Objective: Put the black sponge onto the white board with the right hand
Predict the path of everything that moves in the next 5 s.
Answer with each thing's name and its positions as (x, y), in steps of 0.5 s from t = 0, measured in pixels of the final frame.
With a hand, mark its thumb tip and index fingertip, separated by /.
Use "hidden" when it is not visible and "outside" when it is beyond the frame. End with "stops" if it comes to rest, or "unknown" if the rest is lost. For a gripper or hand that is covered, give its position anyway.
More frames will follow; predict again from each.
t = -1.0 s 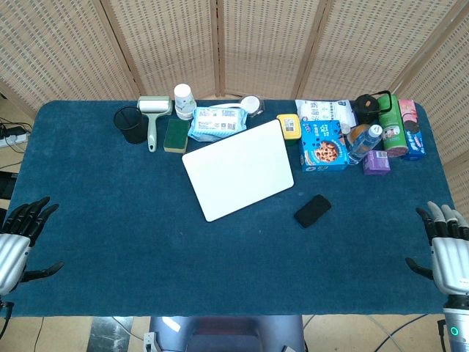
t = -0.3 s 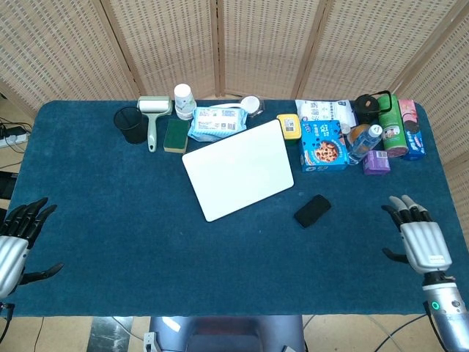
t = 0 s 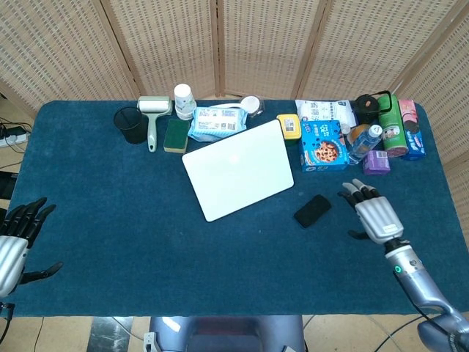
flat black rectangular sponge: (313, 211) (313, 211) (313, 211) (312, 212) (308, 197) (285, 178) (264, 168) (262, 169) (260, 171) (257, 171) (256, 169)
right robot hand: (348, 232)/(338, 193) (320, 228)/(301, 194) (314, 227)/(297, 199) (312, 225)/(297, 201) (309, 210)/(297, 184) (286, 191)/(276, 165) (264, 180)/(256, 155) (261, 181)/(252, 155) (259, 183)/(250, 157) (256, 183)/(247, 156) (254, 183)/(243, 139)

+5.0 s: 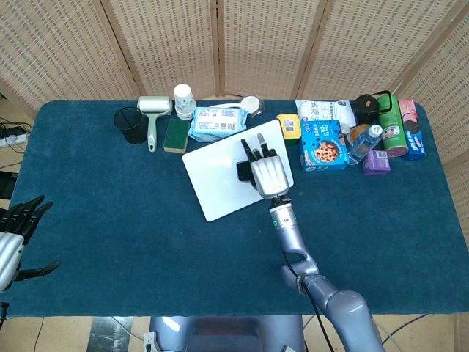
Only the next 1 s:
right robot hand: (254, 183)/(243, 139) (255, 181)/(245, 136) (279, 193)/(270, 145)

